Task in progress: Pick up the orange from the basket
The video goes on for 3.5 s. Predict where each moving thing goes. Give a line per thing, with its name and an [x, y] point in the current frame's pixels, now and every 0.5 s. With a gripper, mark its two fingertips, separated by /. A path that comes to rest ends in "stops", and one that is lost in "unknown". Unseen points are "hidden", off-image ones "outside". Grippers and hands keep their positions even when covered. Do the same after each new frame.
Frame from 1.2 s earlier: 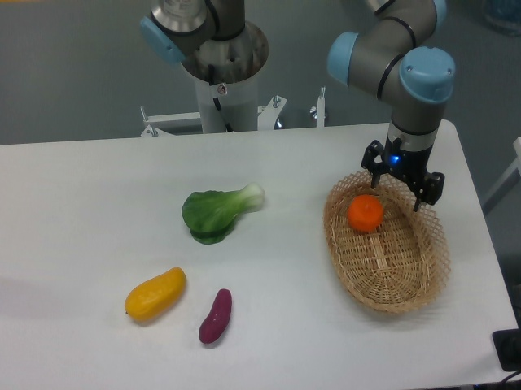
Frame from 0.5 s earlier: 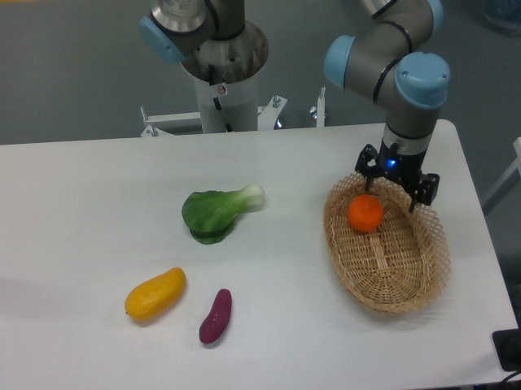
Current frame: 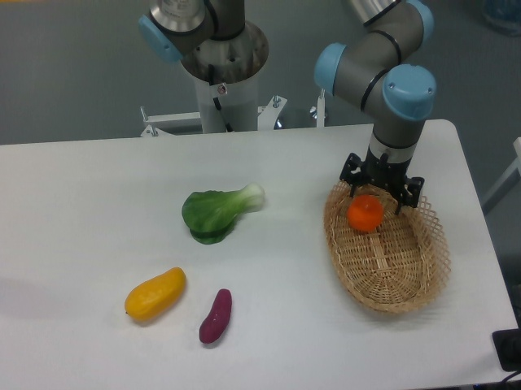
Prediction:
orange: [366, 213] [366, 213] [366, 213] [371, 215] [372, 230] [343, 248] [315, 244] [310, 242]
gripper: [397, 211]/[356, 195] [392, 215]/[351, 200] [385, 218]/[346, 202] [380, 218]/[352, 207] [397, 229]/[366, 219] [361, 255]/[324, 248] [334, 242]/[298, 234] [328, 245]/[293, 236]

